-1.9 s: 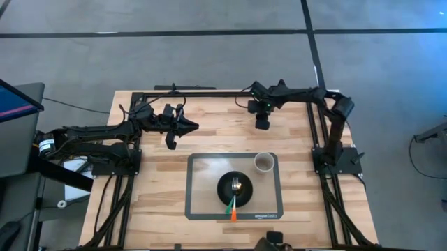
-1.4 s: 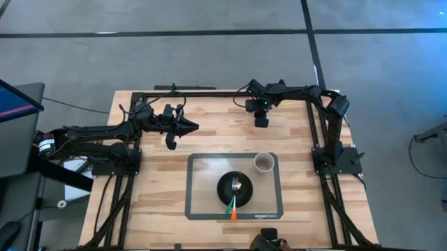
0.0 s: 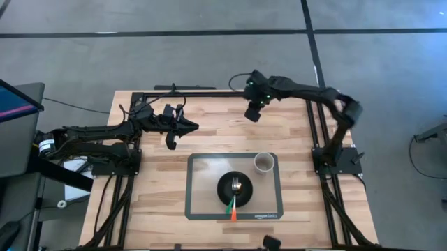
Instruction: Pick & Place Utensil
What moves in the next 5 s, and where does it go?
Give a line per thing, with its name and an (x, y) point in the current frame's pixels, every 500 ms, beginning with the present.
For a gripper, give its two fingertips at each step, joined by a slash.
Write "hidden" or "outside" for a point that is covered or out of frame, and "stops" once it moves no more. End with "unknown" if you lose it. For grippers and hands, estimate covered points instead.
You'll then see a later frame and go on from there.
yellow straw: (252, 105) (250, 128) (261, 142) (258, 150) (255, 151) stops
robot's left gripper: (199, 126)/(198, 128) (199, 127)/(198, 128) (199, 129)/(199, 130) (199, 129)/(199, 130) (199, 129)/(199, 130) (198, 129)/(197, 130) (180, 133)/(179, 135) (175, 133)/(175, 135) (167, 128)/(167, 130) (170, 135)/(170, 136) (175, 143)/(175, 144)
robot's right gripper: (248, 109)/(248, 109) (246, 120)/(246, 120) (256, 133)/(256, 133) (253, 136)/(253, 136) (247, 144)/(248, 141) (258, 143)/(259, 136) (267, 138)/(268, 132) (276, 137)/(277, 132) (284, 133)/(285, 128) stops

